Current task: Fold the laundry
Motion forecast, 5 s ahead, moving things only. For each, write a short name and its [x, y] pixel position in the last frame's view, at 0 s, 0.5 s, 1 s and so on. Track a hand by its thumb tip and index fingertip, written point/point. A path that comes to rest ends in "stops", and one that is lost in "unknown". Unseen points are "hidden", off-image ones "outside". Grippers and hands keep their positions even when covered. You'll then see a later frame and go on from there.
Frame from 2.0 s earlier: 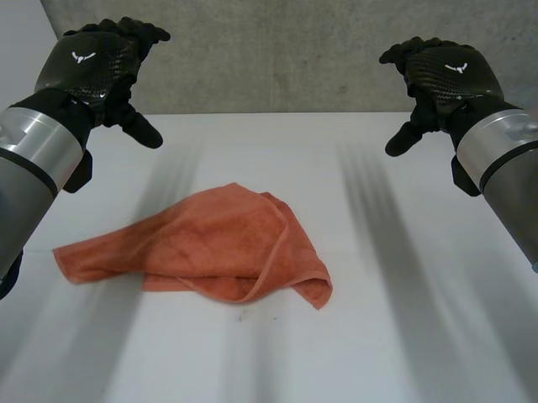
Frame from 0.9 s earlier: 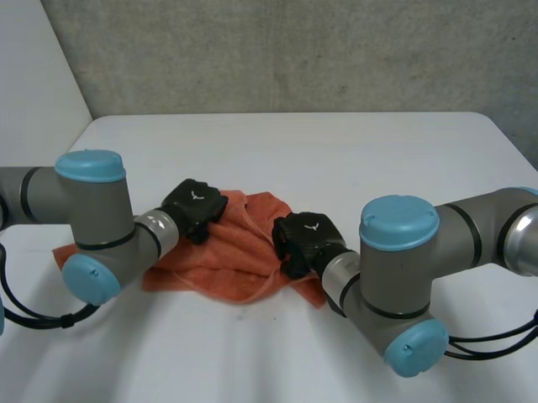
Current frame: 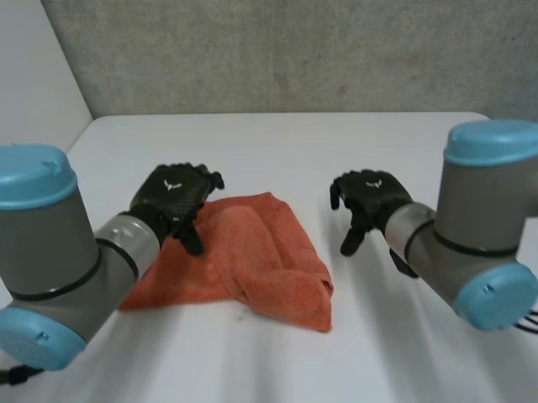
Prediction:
orange towel: [225, 257] [229, 258] [225, 241] [228, 221] [231, 201] [231, 194] [252, 210] [307, 245] [335, 182] [315, 126] [282, 220]
left robot hand: [198, 251]/[221, 186] [230, 267]/[264, 216] [227, 178]/[245, 154] [212, 142]/[226, 114] [196, 105]/[207, 73] [187, 95]/[196, 61] [183, 126]/[192, 95] [179, 193]/[188, 168] [169, 160]/[177, 139] [150, 137]/[157, 113] [156, 254]/[164, 230]
right robot hand: [346, 252]/[335, 207] [371, 311]/[356, 259] [361, 298]/[350, 245] [366, 248]/[358, 193] [371, 198]/[367, 140] [337, 232]/[334, 176] [321, 274]/[313, 228] [370, 243]/[353, 216] [394, 166]/[376, 146] [382, 144]/[362, 119] [346, 286]/[321, 257]

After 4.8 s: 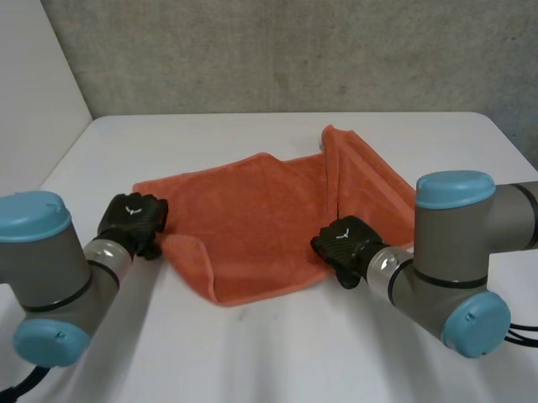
orange towel: [282, 219] [282, 220] [283, 222] [283, 219] [277, 203] [274, 203] [274, 204] [268, 201] [266, 186] [275, 120] [282, 82]
left robot hand: [156, 254]/[162, 230] [158, 253]/[168, 229] [160, 253]/[173, 228] [151, 245]/[166, 220] [101, 212]/[109, 189] [90, 210]/[98, 186] [92, 213]/[102, 189] [93, 214]/[102, 190] [90, 194]/[98, 172] [71, 89]/[75, 76] [68, 34]/[70, 26]
right robot hand: [347, 283]/[320, 254] [345, 290]/[321, 260] [344, 297]/[321, 266] [358, 295]/[337, 260] [436, 257]/[413, 211] [432, 248]/[418, 218] [428, 247]/[415, 216] [434, 219]/[423, 195] [440, 197]/[429, 178] outside outside

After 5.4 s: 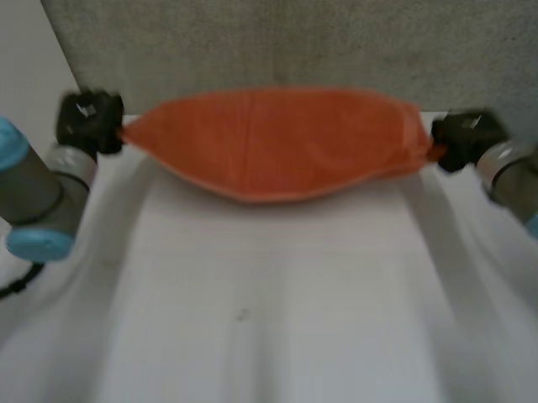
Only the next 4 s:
orange towel: [282, 140] [289, 226] [298, 235] [299, 229] [300, 225] [300, 224] [334, 227] [347, 226] [317, 232]
left robot hand: [116, 148]/[120, 128] [100, 254]/[109, 235] [120, 223]/[130, 200] [140, 212]/[154, 165] [156, 222]/[173, 158] [162, 250]/[179, 180] [162, 254]/[180, 184] [161, 254]/[179, 183] [169, 255]/[189, 184]
right robot hand: [446, 165]/[437, 143] [488, 275]/[466, 254] [496, 233]/[480, 212] [474, 195]/[467, 148] [463, 209]/[455, 151] [470, 259]/[457, 221] outside [360, 174]/[338, 145] [341, 221]/[314, 163]

